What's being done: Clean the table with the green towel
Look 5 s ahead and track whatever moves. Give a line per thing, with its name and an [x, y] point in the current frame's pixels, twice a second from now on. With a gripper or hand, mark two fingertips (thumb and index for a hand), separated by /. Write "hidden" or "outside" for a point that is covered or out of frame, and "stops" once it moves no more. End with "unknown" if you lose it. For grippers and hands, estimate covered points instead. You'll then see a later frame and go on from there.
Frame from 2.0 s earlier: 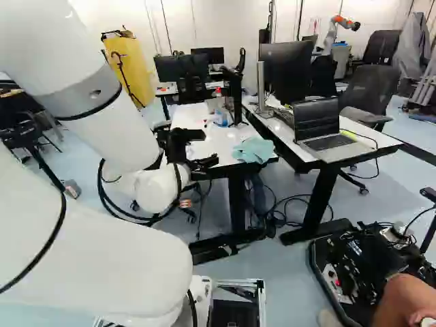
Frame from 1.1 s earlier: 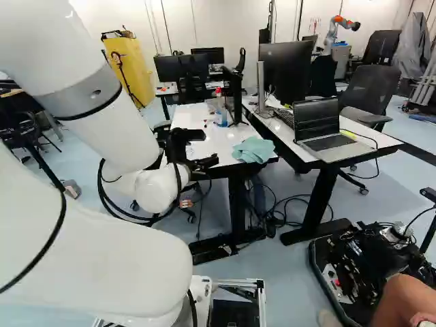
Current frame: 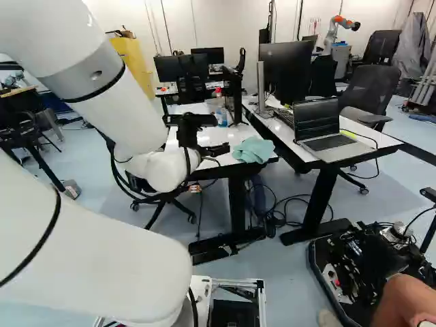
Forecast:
robot's right gripper: [198, 145]/[228, 146] [209, 142]/[239, 144] [220, 139]/[250, 143] [230, 140]/[259, 145] [237, 139]/[265, 144] [239, 140]/[266, 145] [238, 143]/[264, 147] [241, 145]/[267, 150] [241, 145]/[267, 150] [246, 147]/[262, 150] [252, 149]/[256, 149]

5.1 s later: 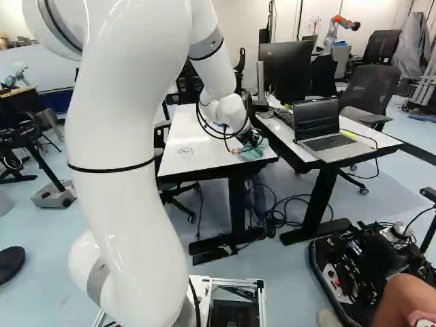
green towel: [253, 149] [253, 146] [251, 141] [247, 134] [238, 133] [229, 133] [220, 135] [210, 135] [205, 134] [204, 138] [204, 140]
robot's right gripper: [252, 149]/[256, 149] [252, 145]/[256, 146] [250, 137]/[253, 138] [246, 129]/[249, 130] [238, 129]/[242, 129] [228, 130]/[232, 130] [219, 134]/[222, 134] [210, 133]/[214, 133] [204, 132]/[208, 132] [205, 135]/[208, 135] [205, 137]/[209, 137]

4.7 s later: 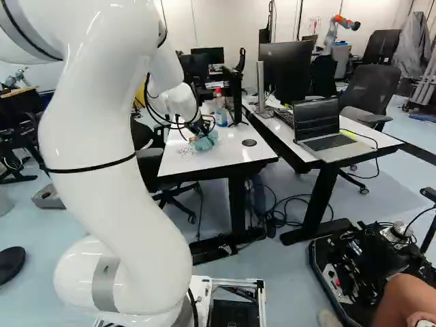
green towel: [204, 140] [204, 140] [204, 142] [204, 145] [203, 147] [203, 147] [202, 147] [202, 146] [194, 145] [186, 145] [179, 147]
robot's right gripper: [205, 137]/[209, 137] [205, 137]/[209, 137] [205, 139]/[209, 139] [205, 143]/[208, 143] [205, 146]/[208, 146] [204, 147]/[208, 147] [204, 148]/[208, 148] [203, 146]/[206, 145] [195, 144]/[198, 143] [186, 144]/[189, 143] [180, 147]/[183, 146]

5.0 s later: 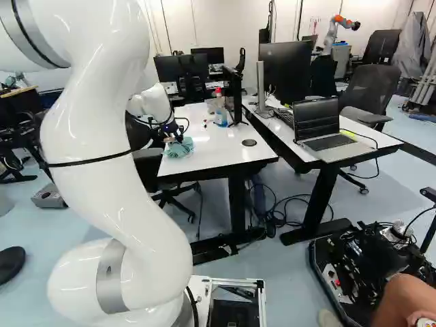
green towel: [179, 147] [181, 151] [188, 153] [193, 150] [198, 147] [193, 146] [186, 146] [178, 147] [175, 152] [182, 153] [193, 153]
robot's right gripper: [180, 147]/[183, 146] [181, 151]/[185, 150] [189, 153]/[193, 153] [199, 151]/[203, 151] [201, 147]/[204, 146] [195, 144]/[199, 143] [186, 143]/[190, 143] [178, 146]/[182, 146] [176, 151]/[180, 151] [184, 153]/[188, 153] [194, 153]/[198, 152]

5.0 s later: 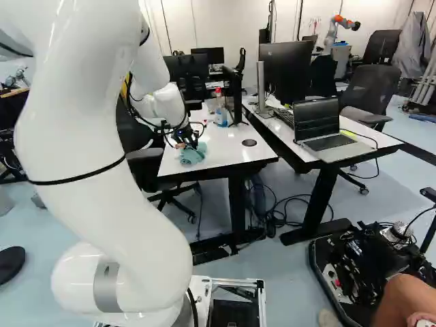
green towel: [193, 153] [197, 151] [193, 151] [188, 153] [191, 153] [195, 152] [199, 146] [202, 138] [202, 136] [204, 138] [205, 140]
human hand on the left: outside outside outside outside outside [407, 314]/[379, 311] [415, 322]/[386, 318] outside outside outside outside
human hand on the right: outside outside outside [426, 326]/[398, 320] [420, 316]/[395, 309] [415, 307]/[392, 299] [418, 311]/[395, 301] [423, 323]/[395, 316] outside outside outside
robot's right gripper: [194, 153]/[198, 152] [199, 150]/[202, 150] [194, 149]/[198, 148] [190, 152]/[194, 152] [189, 153]/[193, 153] [193, 151]/[197, 151] [200, 144]/[204, 144] [204, 136]/[207, 136] [204, 133]/[208, 133] [205, 136]/[209, 136] [206, 138]/[210, 138]

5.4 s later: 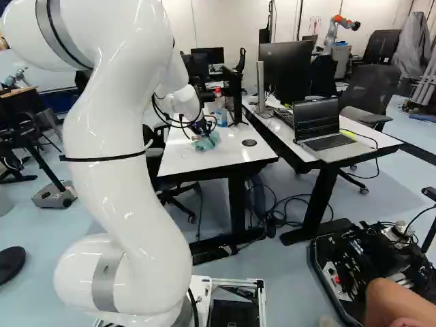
green towel: [206, 141] [206, 141] [205, 142] [205, 143] [205, 144] [205, 144] [202, 143] [196, 142] [188, 143] [181, 147] [179, 150]
robot's right gripper: [207, 138]/[210, 138] [207, 138]/[210, 138] [207, 140]/[210, 140] [206, 142]/[210, 142] [206, 144]/[210, 144] [206, 145]/[210, 145] [204, 144]/[207, 144] [196, 143]/[199, 142] [187, 144]/[190, 143] [181, 147]/[185, 147] [182, 152]/[186, 151]

